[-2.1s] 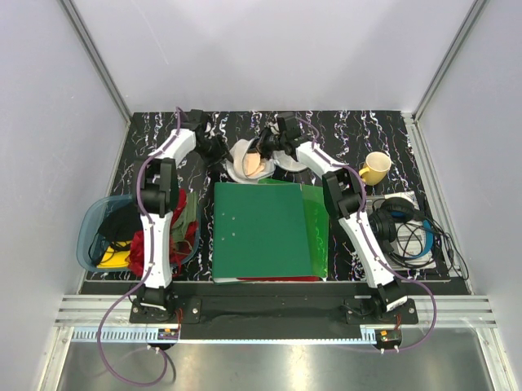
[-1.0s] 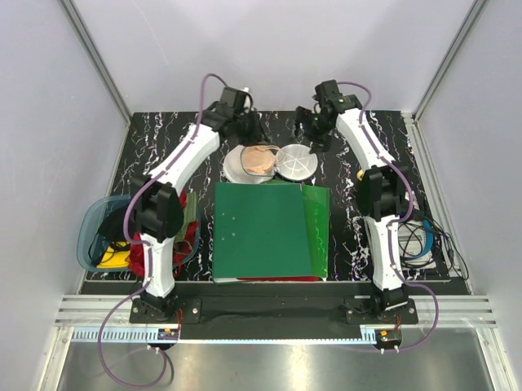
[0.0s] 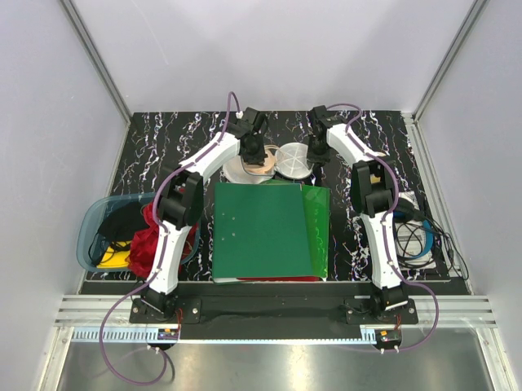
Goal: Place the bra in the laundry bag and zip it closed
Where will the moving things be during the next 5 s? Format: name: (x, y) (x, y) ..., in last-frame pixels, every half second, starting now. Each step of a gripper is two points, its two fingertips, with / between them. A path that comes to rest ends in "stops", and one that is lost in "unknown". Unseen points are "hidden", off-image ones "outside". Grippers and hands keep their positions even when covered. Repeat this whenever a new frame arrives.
white mesh laundry bag: (267, 163) (265, 158) (263, 150) (265, 148) (276, 150) (284, 149) (282, 141) (283, 144) (282, 146) (281, 151) (282, 152)
robot's left gripper: (261, 164)/(262, 164) (260, 167)/(260, 167) (252, 166)/(264, 163) (247, 130)/(270, 128) (289, 143)/(311, 153) (290, 143)/(290, 143) (278, 143)/(278, 143) (283, 153)/(283, 153) (283, 149)/(284, 148) (248, 149)/(267, 145) (271, 168)/(281, 170)
robot's right gripper: (311, 169)/(314, 169) (319, 143)/(319, 143) (310, 127)/(310, 127) (309, 128)/(309, 128) (305, 125)/(305, 125) (293, 123)/(310, 130) (294, 152)/(315, 166) (292, 142)/(299, 161) (292, 153)/(294, 161) (292, 156)/(292, 156) (292, 156)/(292, 156)

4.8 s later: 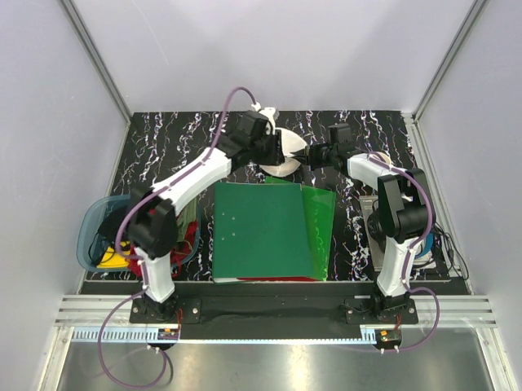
robot's left gripper: (274, 159)/(283, 160) (272, 163)/(282, 165) (279, 158)/(281, 158) (275, 161)/(276, 161) (269, 153)/(269, 153) (267, 157)/(271, 158) (262, 164)/(274, 165) (269, 163)/(282, 164) (271, 153)/(282, 153) (278, 149)/(278, 149) (268, 153)/(268, 153)
robot's right gripper: (292, 156)/(292, 156) (291, 156)/(291, 156) (290, 156)/(290, 156) (289, 158)/(289, 158) (281, 145)/(281, 145) (282, 148)/(282, 148) (296, 152)/(296, 152) (295, 145)/(295, 145) (289, 146)/(289, 146) (288, 146)/(288, 146) (288, 138)/(288, 138)

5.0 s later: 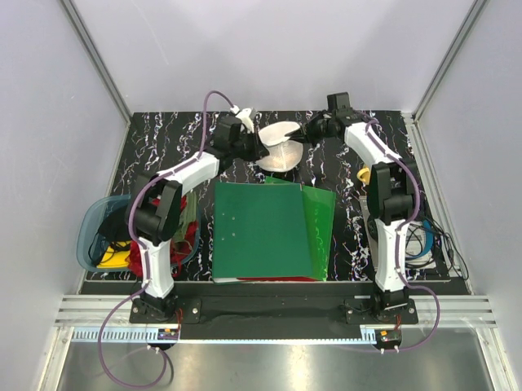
white mesh laundry bag: (280, 147) (281, 152) (285, 155) (281, 149) (278, 146) (279, 147) (280, 146) (270, 145) stops
robot's left gripper: (268, 153)/(268, 153) (279, 149)/(279, 149) (289, 157)/(289, 157) (266, 155)/(266, 155) (266, 167)/(266, 167) (279, 163)/(279, 163) (276, 163)/(276, 163) (253, 155)/(253, 155) (275, 165)/(275, 165) (271, 162)/(271, 162) (257, 154)/(257, 154)
robot's right gripper: (288, 138)/(288, 138) (296, 143)/(308, 163) (287, 147)/(291, 159) (289, 151)/(289, 151) (283, 127)/(294, 140) (286, 148)/(298, 163) (288, 155)/(288, 155) (285, 129)/(291, 135) (275, 153)/(285, 165) (279, 156)/(279, 156) (281, 140)/(291, 150)

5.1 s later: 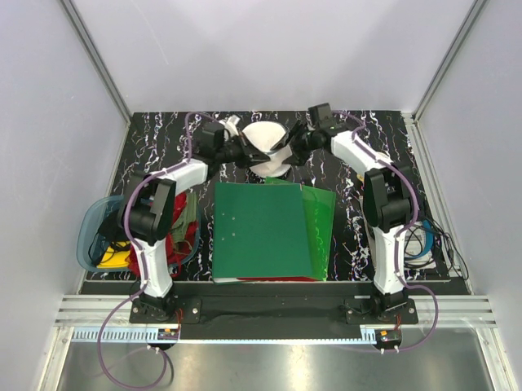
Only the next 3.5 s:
robot's left gripper: (269, 158)/(269, 158) (270, 165)/(270, 165) (249, 165)/(249, 165) (274, 164)/(274, 164) (260, 165)/(260, 165) (236, 167)/(251, 164) (214, 217)/(241, 224) (219, 239)/(234, 246)
robot's right gripper: (272, 150)/(283, 162) (274, 159)/(274, 159) (277, 135)/(285, 143) (275, 151)/(287, 163) (282, 154)/(282, 154) (300, 144)/(322, 154) (313, 214)/(341, 215) (322, 233)/(333, 243)

